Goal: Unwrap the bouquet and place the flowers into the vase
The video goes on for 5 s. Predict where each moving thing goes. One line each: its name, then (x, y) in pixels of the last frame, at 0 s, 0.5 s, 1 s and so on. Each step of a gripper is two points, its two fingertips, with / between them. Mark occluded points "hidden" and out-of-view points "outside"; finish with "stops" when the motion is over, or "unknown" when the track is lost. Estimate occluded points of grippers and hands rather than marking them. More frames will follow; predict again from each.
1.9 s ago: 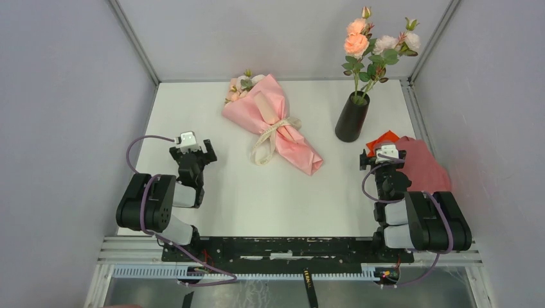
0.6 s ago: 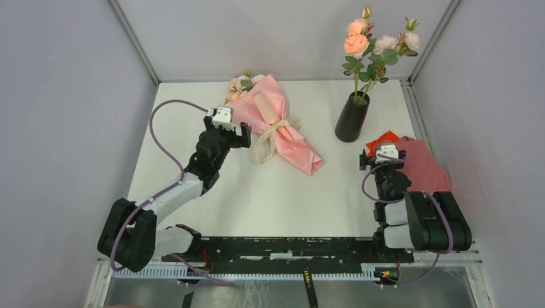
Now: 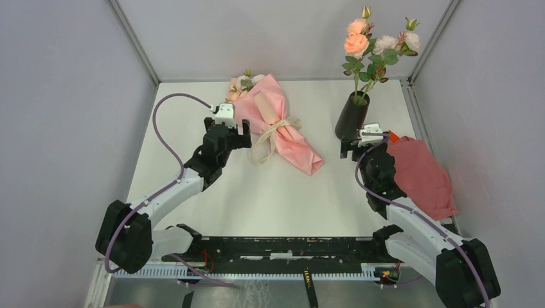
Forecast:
cream ribbon: (272, 138) (272, 138) (268, 139) (261, 142) stops
robot's left gripper: (224, 128)/(248, 129) (230, 137)/(251, 132) (237, 136)/(257, 130) (231, 137)/(251, 131) (218, 130)/(238, 120) (239, 132)/(257, 125) (248, 130)/(266, 123) (267, 121)/(284, 116) (263, 127)/(279, 123) (257, 128)/(272, 123) (258, 128)/(272, 122)
robot's right gripper: (344, 136)/(370, 132) (315, 147)/(336, 138) (296, 152)/(315, 142) (276, 166)/(293, 151) (290, 130)/(308, 122) (285, 144)/(294, 139) (289, 142)/(299, 138) (292, 145)/(295, 144) (296, 145)/(296, 145) (301, 136)/(301, 136) (306, 135)/(306, 135)

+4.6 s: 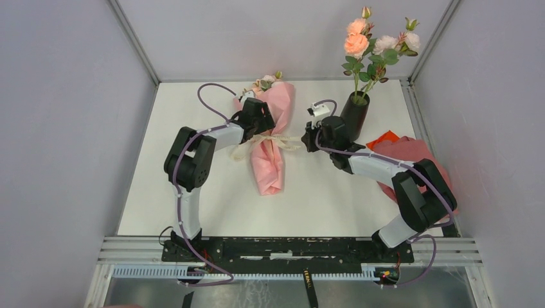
bouquet wrapped in pink paper: (267, 127) (267, 126) (266, 125) (266, 125) (266, 124) (267, 124) (267, 124) (264, 125) (258, 128) (255, 130) (253, 131)
cream ribbon: (266, 144) (260, 143) (255, 142) (255, 142) (257, 141) (262, 139) (268, 135) (275, 133) (283, 134) (274, 143) (269, 147)
robot's left gripper: (257, 128)/(272, 123) (258, 128)/(272, 122) (256, 127)/(270, 120) (256, 126)/(270, 120) (257, 126)/(271, 119) (258, 126)/(271, 119) (257, 125)/(270, 118) (256, 125)/(270, 118) (250, 128)/(268, 119) (227, 126)/(248, 119) (215, 153)/(234, 141)
robot's right gripper: (303, 138)/(303, 138) (305, 136)/(305, 136) (259, 157)/(259, 157) (275, 143)/(287, 135) (281, 152)/(291, 145) (277, 130)/(281, 127) (291, 131)/(291, 131) (322, 110)/(322, 110) (330, 108)/(330, 108) (309, 126)/(312, 124) (281, 138)/(295, 126)

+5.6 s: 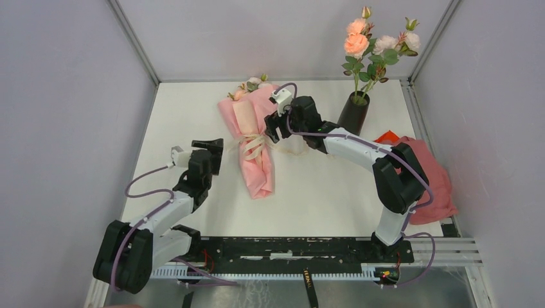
robot's left gripper: (217, 156)/(220, 139) (233, 156)/(229, 141) (234, 146)/(229, 131) (227, 138)/(226, 135) (231, 139)/(227, 129) (231, 145)/(225, 127) (231, 150)/(227, 132) (237, 143)/(234, 126) (232, 139)/(231, 136) (232, 139)/(232, 139) (214, 125)/(214, 125)
robot's right gripper: (266, 132)/(280, 120) (271, 138)/(285, 127) (273, 137)/(287, 126) (274, 138)/(288, 126) (275, 138)/(289, 126) (275, 138)/(289, 126) (275, 137)/(289, 126) (277, 138)/(291, 126) (277, 139)/(291, 127) (277, 139)/(291, 127) (263, 129)/(276, 117)

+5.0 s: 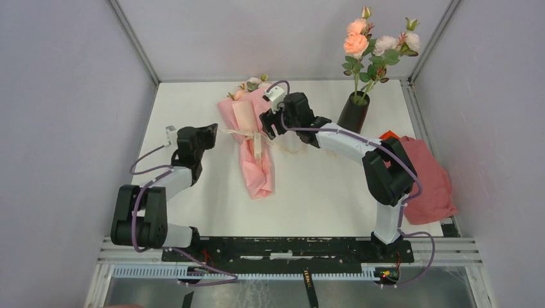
cream ribbon: (264, 143) (254, 138) (248, 138) (244, 140) (252, 145) (252, 144) (253, 143) stops
robot's left gripper: (215, 125)/(215, 125) (181, 121)/(181, 121) (142, 96)/(142, 96) (146, 105)/(146, 85) (203, 115)/(212, 97) (220, 128)/(235, 115) (227, 137)/(243, 126) (244, 114)/(260, 104) (251, 126)/(267, 116) stops
robot's right gripper: (263, 129)/(276, 117) (245, 118)/(258, 107) (244, 125)/(256, 114) (258, 128)/(271, 118) (258, 134)/(271, 123) (260, 141)/(270, 133) (265, 137)/(265, 137) (265, 136)/(265, 136) (269, 135)/(269, 135) (280, 109)/(280, 109) (271, 137)/(280, 129)

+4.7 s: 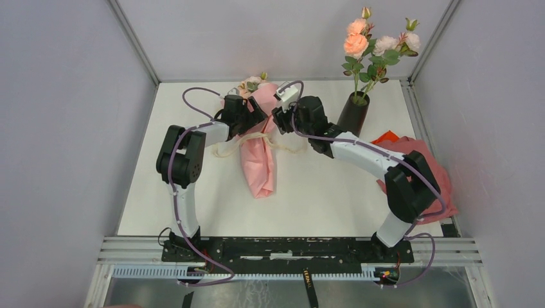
cream ribbon: (257, 143) (257, 143) (257, 143) (263, 140) (269, 134) (296, 112) (329, 86) (339, 126) (329, 138) (319, 148) (342, 141)
robot's right gripper: (275, 119)/(285, 110) (267, 136)/(276, 127) (261, 136)/(269, 128) (271, 132)/(271, 132) (282, 118)/(282, 118) (299, 104)/(299, 104) (379, 27)/(379, 27) (357, 53)/(357, 53) (323, 117)/(323, 117) (319, 138)/(319, 138) (353, 75)/(353, 75)

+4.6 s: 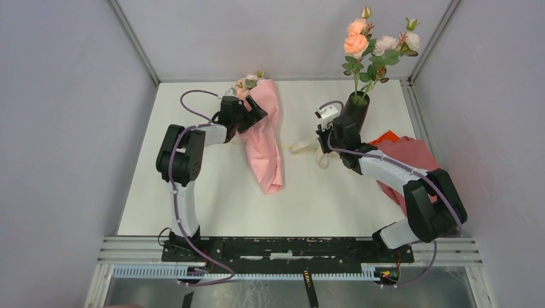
bouquet wrapped in pink paper: (259, 128) (252, 129) (244, 130) (239, 130) (240, 131) stops
cream ribbon: (317, 151) (351, 138) (385, 125) (408, 118) (383, 133) (358, 148) (348, 155) stops
robot's left gripper: (251, 124)/(266, 114) (251, 124)/(266, 114) (250, 126)/(265, 116) (227, 125)/(240, 113) (232, 128)/(246, 116) (239, 129)/(253, 118) (239, 128)/(254, 117) (238, 117)/(254, 106) (240, 115)/(259, 105) (208, 114)/(227, 98) (229, 107)/(250, 94)
robot's right gripper: (320, 138)/(320, 138) (381, 45)/(381, 45) (439, 42)/(439, 42) (539, 34)/(539, 34) (415, 52)/(415, 52) (376, 110)/(376, 110) (354, 136)/(373, 134) (317, 128)/(336, 122) (275, 134)/(289, 127) (233, 161)/(245, 149) (261, 137)/(276, 126)

